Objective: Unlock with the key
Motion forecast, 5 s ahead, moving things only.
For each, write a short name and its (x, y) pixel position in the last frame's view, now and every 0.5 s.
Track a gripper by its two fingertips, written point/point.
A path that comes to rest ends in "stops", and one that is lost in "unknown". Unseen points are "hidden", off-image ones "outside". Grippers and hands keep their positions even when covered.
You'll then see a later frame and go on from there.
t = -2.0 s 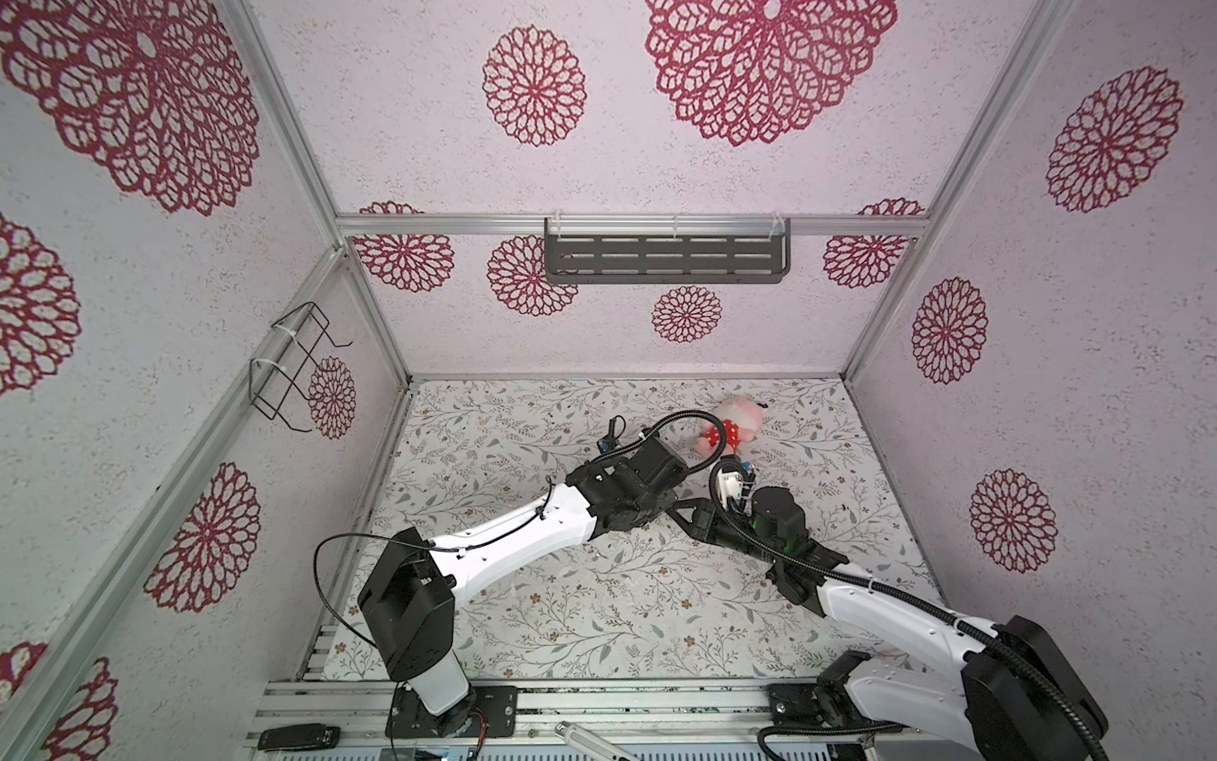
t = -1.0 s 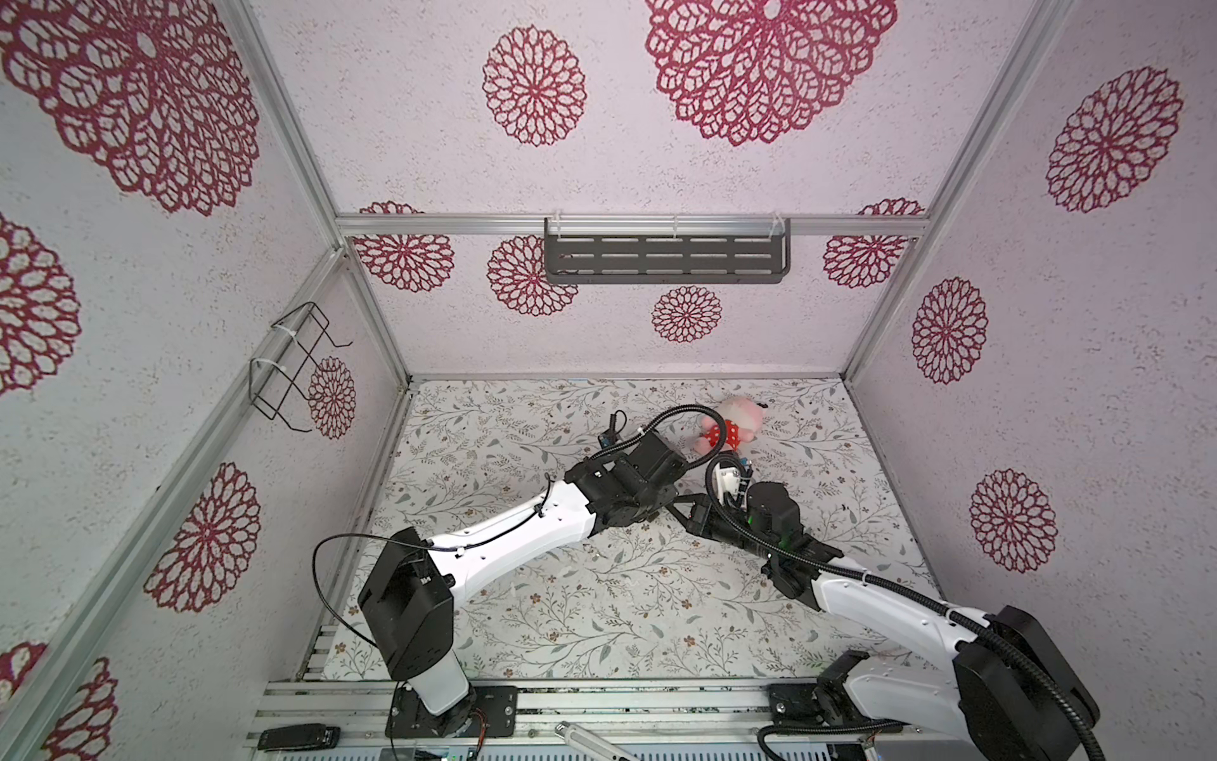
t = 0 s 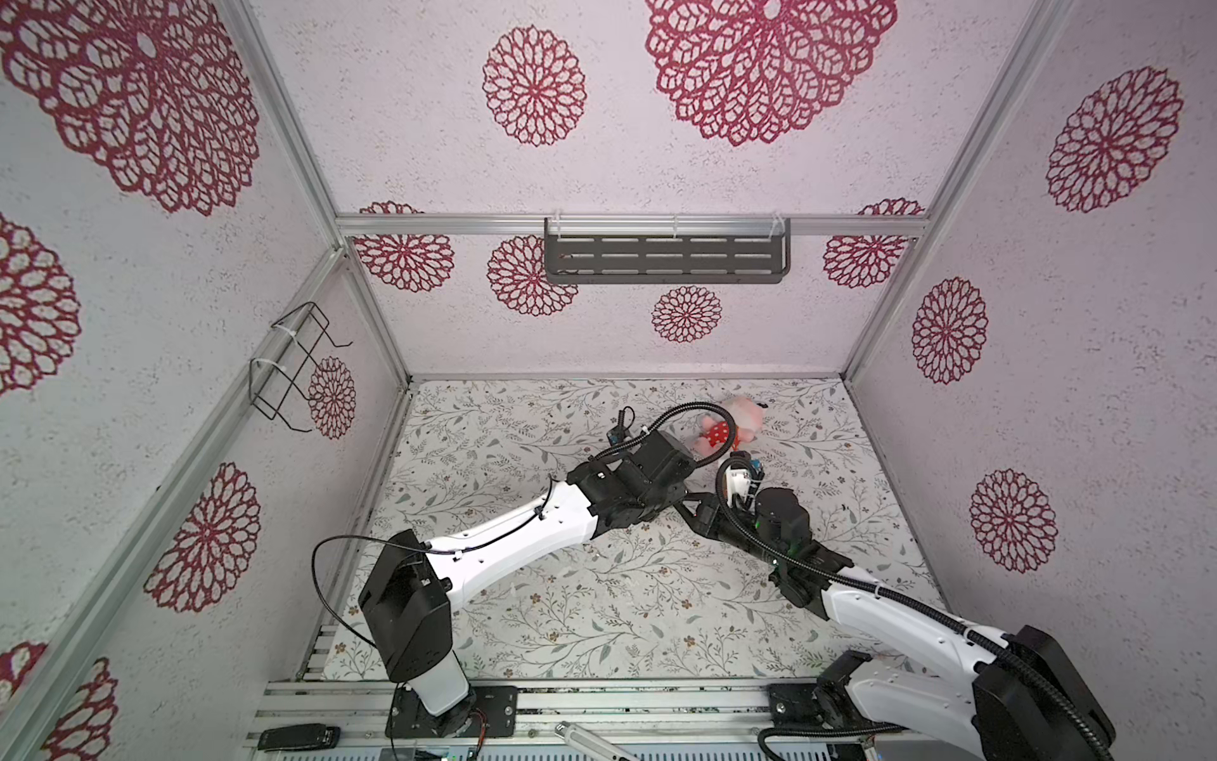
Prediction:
robot's left gripper: (662, 490)/(673, 483) (662, 487)/(673, 479) (664, 471)/(675, 463) (663, 462)/(673, 454) (636, 455)/(650, 450) (605, 488)/(619, 490) (606, 491)/(619, 498) stops
robot's right gripper: (670, 498)/(674, 499) (671, 494)/(671, 494) (671, 477)/(671, 478) (671, 469)/(672, 470) (675, 476)/(682, 479) (669, 477)/(686, 474) (644, 490)/(668, 479) (618, 490)/(647, 474) (614, 485)/(645, 469) (622, 480)/(655, 463) (630, 490)/(662, 473)

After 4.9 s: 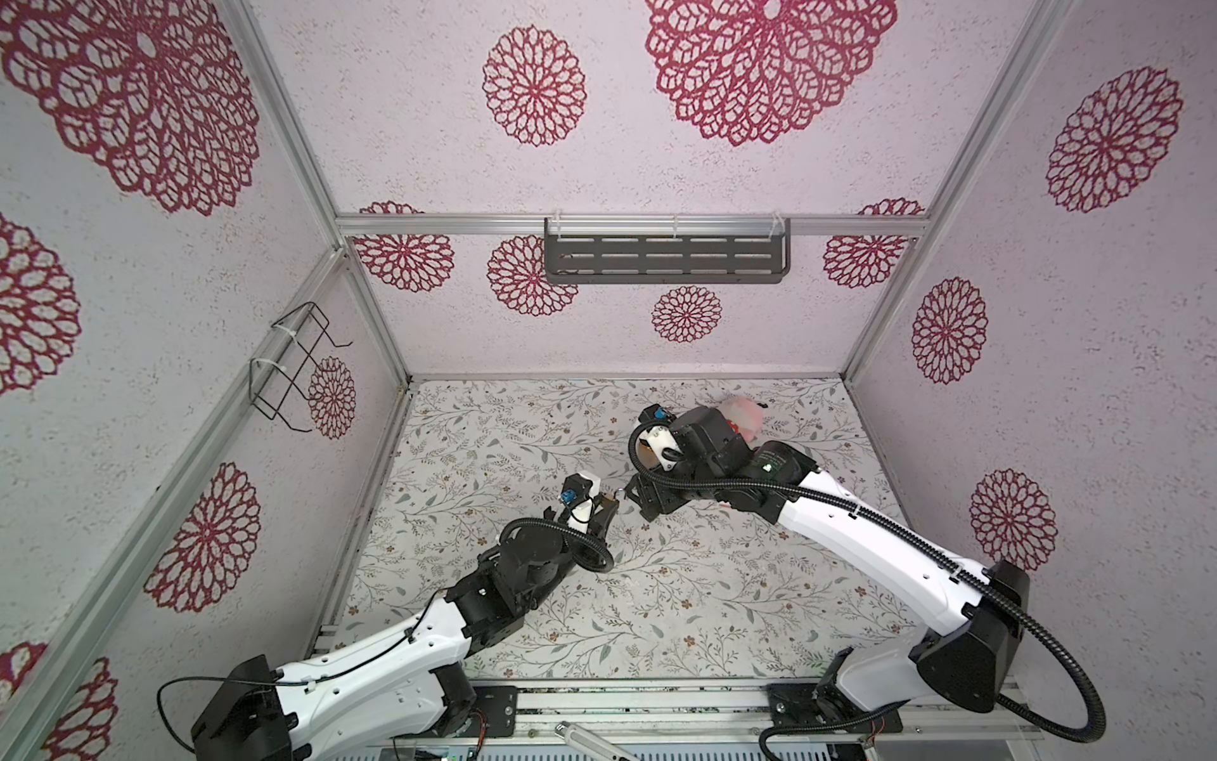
small brass padlock: (608, 497) (588, 491) hidden hidden hidden (544, 554) stops
robot's left gripper: (604, 496)/(616, 503) (577, 493)/(591, 496) (537, 522)/(551, 520) (535, 557)/(547, 554) (539, 555)/(551, 552) (538, 552)/(550, 550) (531, 546)/(553, 541) (510, 540)/(553, 521) (488, 540)/(531, 512) (476, 548)/(516, 516) (474, 557)/(512, 523)
robot's right gripper: (628, 491)/(660, 474) (648, 490)/(682, 475) (653, 519)/(686, 506) (647, 536)/(679, 528) (645, 535)/(677, 528) (645, 535)/(677, 528) (648, 536)/(680, 528) (631, 531)/(662, 519) (600, 545)/(628, 528) (579, 555)/(599, 539) (580, 552)/(594, 540)

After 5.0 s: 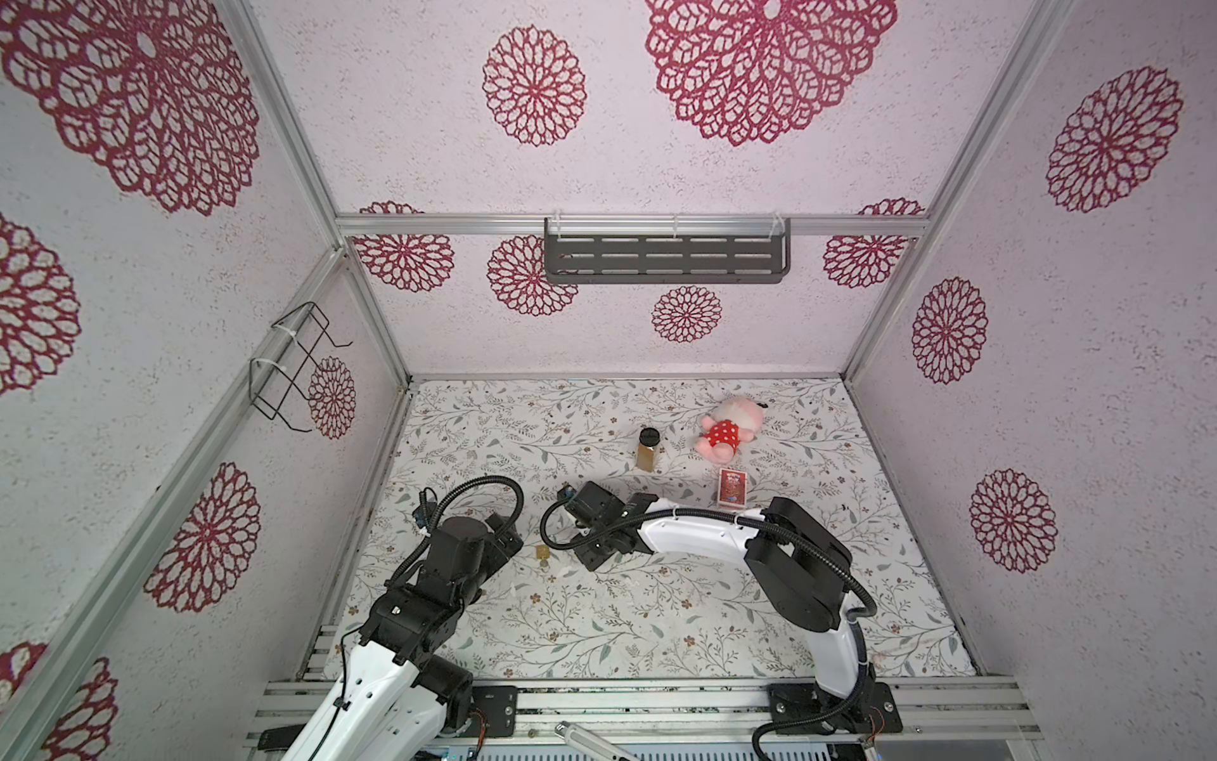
small silver key: hidden hidden hidden hidden hidden hidden (666, 492) (662, 486) (660, 483) (660, 478) (672, 469)
robot's left gripper: (474, 557)/(512, 523) (474, 560)/(511, 525) (474, 561)/(511, 526) (483, 544)/(520, 510) (533, 514)/(561, 481) (607, 494)/(641, 477) (641, 487)/(671, 502) (660, 493)/(675, 506) (667, 498)/(672, 503) (669, 500)/(670, 501) (657, 490)/(658, 491)
robot's right gripper: (580, 552)/(594, 540) (584, 552)/(595, 543) (588, 548)/(592, 545) (600, 535)/(601, 534) (643, 510)/(645, 509) (662, 500)/(663, 500) (670, 487)/(671, 487) (665, 482)/(667, 482) (664, 483)/(666, 483) (663, 476)/(671, 476) (677, 467)/(692, 469)

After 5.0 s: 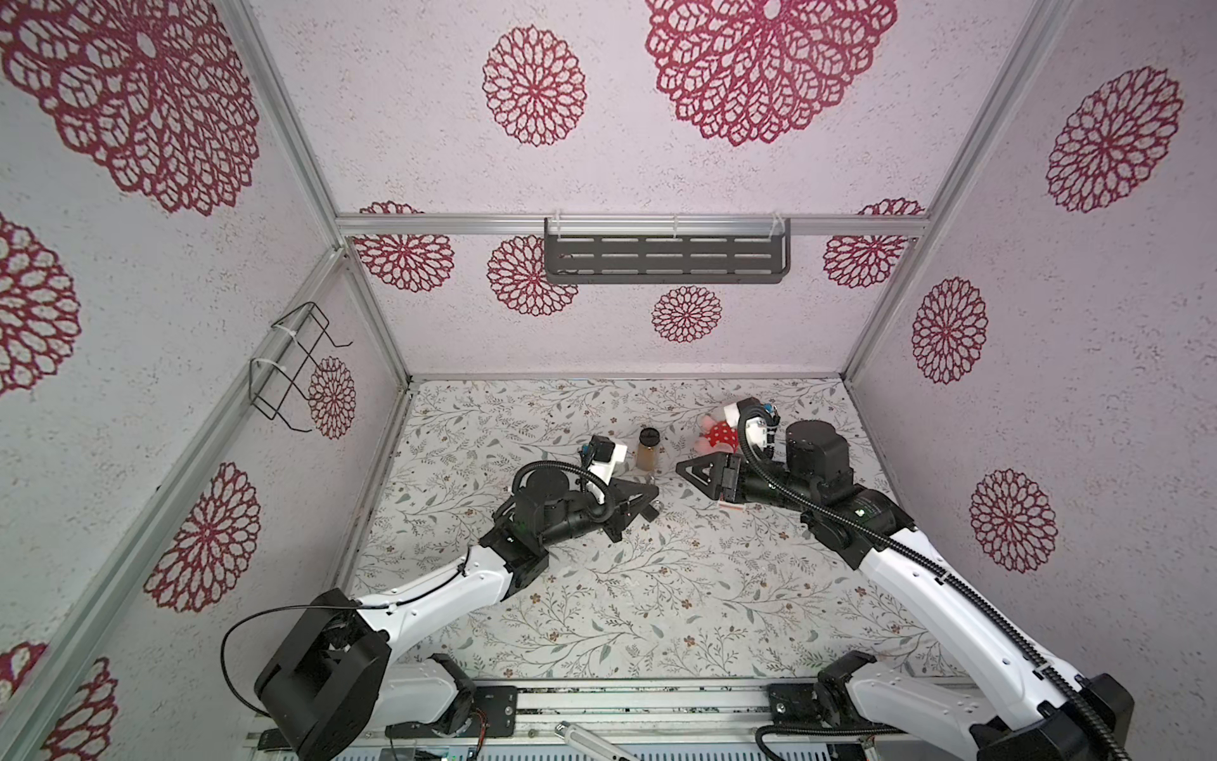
small silver key: (673, 468) (662, 471) (658, 472) (658, 472) (658, 472) (658, 472) (659, 469) (661, 454) (659, 431) (656, 421) (656, 417)
robot's left gripper: (656, 491)/(657, 492) (659, 492)/(659, 493) (666, 486)/(667, 487) (668, 484)/(669, 485) (668, 486)/(669, 486) (668, 487)/(669, 488) (667, 484)/(671, 490) (636, 476)/(651, 487) (639, 435)/(644, 432) (648, 425)/(650, 422) (652, 422)/(654, 419)
robot's right gripper: (678, 467)/(692, 468) (667, 471)/(676, 464) (658, 474)/(661, 465) (656, 471)/(657, 466) (657, 472)/(658, 469) (660, 472)/(661, 471) (661, 470)/(662, 469) (669, 452)/(670, 451) (660, 431)/(661, 431) (658, 423)/(659, 423) (658, 419)/(659, 419)

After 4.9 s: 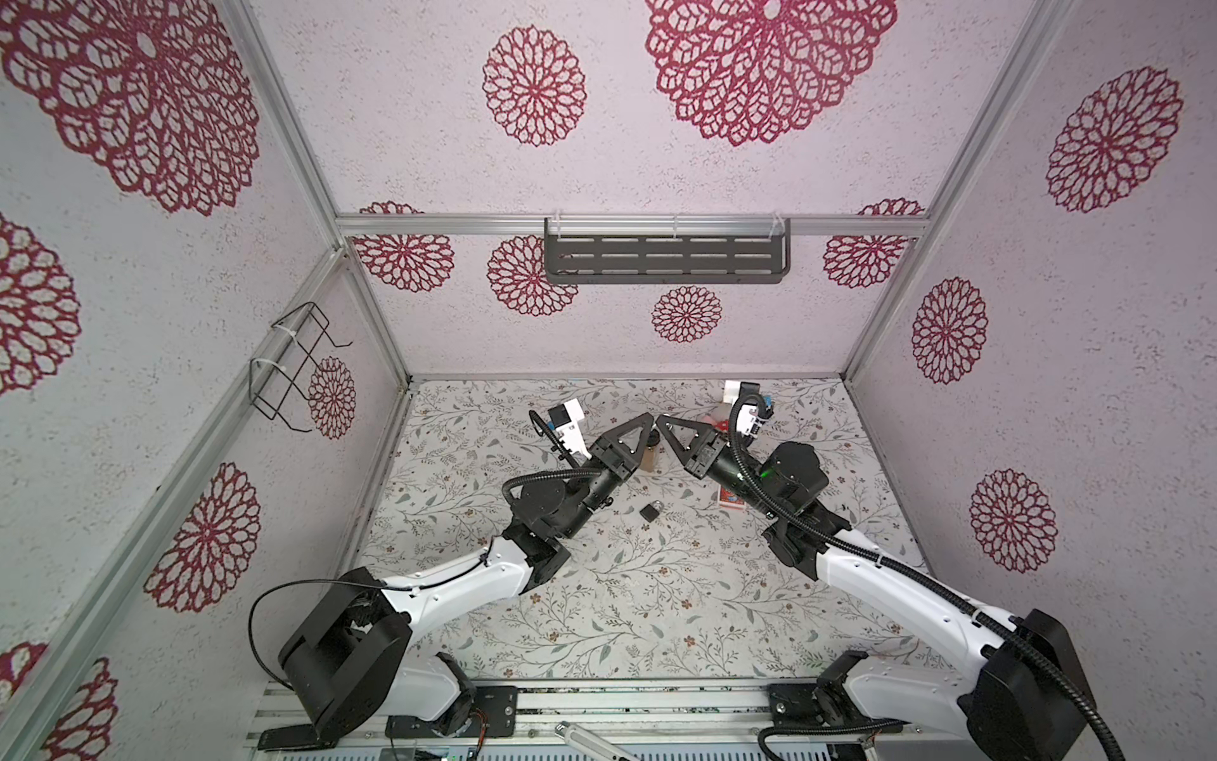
small silver key: (656, 417) (656, 417) (656, 420) (670, 440) (667, 460) (658, 462) (648, 464) (646, 464) (653, 467) (675, 475) (706, 487)
robot's left gripper: (651, 421)/(653, 418) (654, 422)/(655, 421) (650, 427)/(650, 426) (627, 433)/(628, 433) (637, 458)/(638, 458) (645, 457)/(647, 458) (647, 456)/(648, 457) (648, 455)/(649, 456) (646, 452)/(652, 455) (637, 432)/(656, 438) (636, 468)/(658, 466)
robot's right gripper: (658, 419)/(659, 419) (659, 418)/(660, 418) (659, 420)/(664, 420) (678, 437)/(687, 436) (672, 460)/(677, 457) (661, 466)/(663, 462) (651, 468)/(651, 465) (651, 468)/(650, 467) (652, 466)/(652, 466) (683, 470)/(683, 469) (716, 480)/(716, 480)

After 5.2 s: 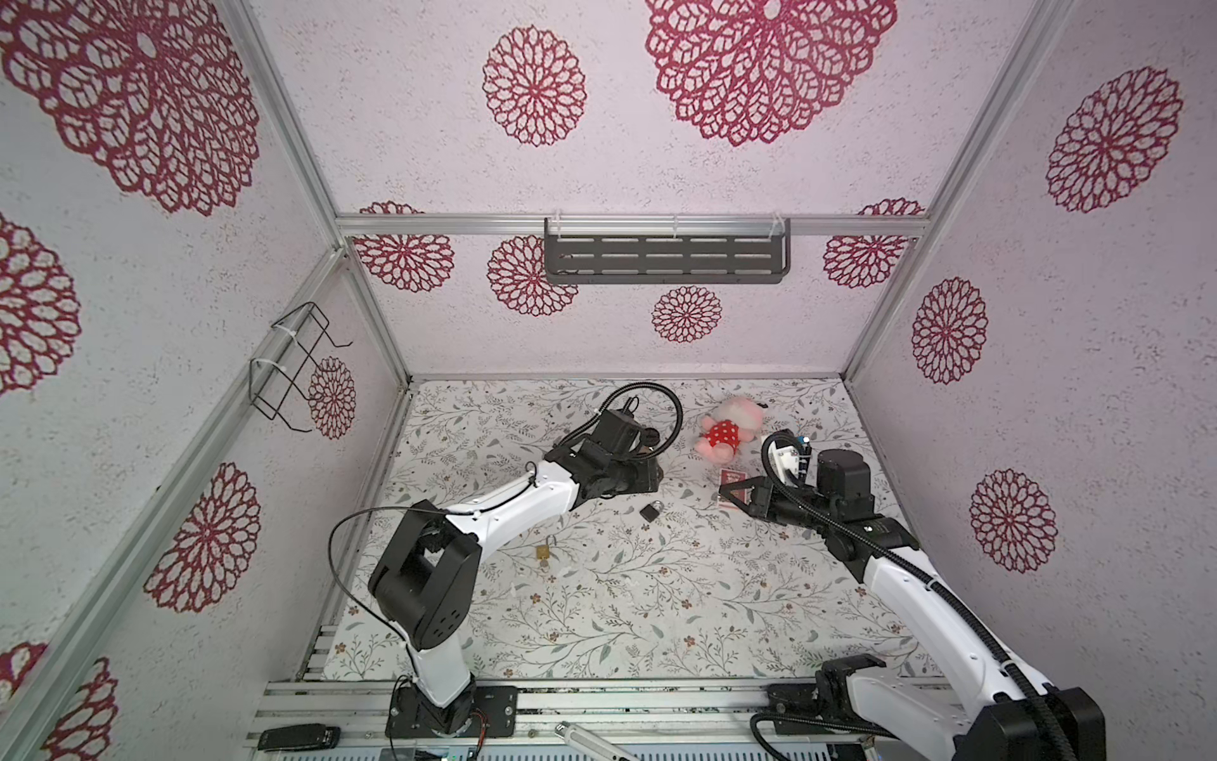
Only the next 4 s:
small silver key: (717, 491) (733, 493) (742, 490) (745, 488) (747, 487) (747, 487) (747, 488) (741, 491) (709, 506)
robot's left gripper: (639, 478)/(663, 476) (646, 498)/(673, 499) (644, 509)/(673, 510) (644, 516)/(671, 514) (642, 516)/(665, 514) (643, 519)/(661, 517) (643, 518)/(659, 516) (635, 494)/(652, 489) (619, 489)/(634, 481)
robot's right gripper: (721, 489)/(722, 489) (738, 492)/(739, 493) (746, 490)/(747, 490) (748, 488)/(749, 489) (751, 489)/(751, 489) (751, 486)/(751, 487) (750, 486)/(751, 487) (746, 492)/(747, 493) (713, 508)/(714, 508)

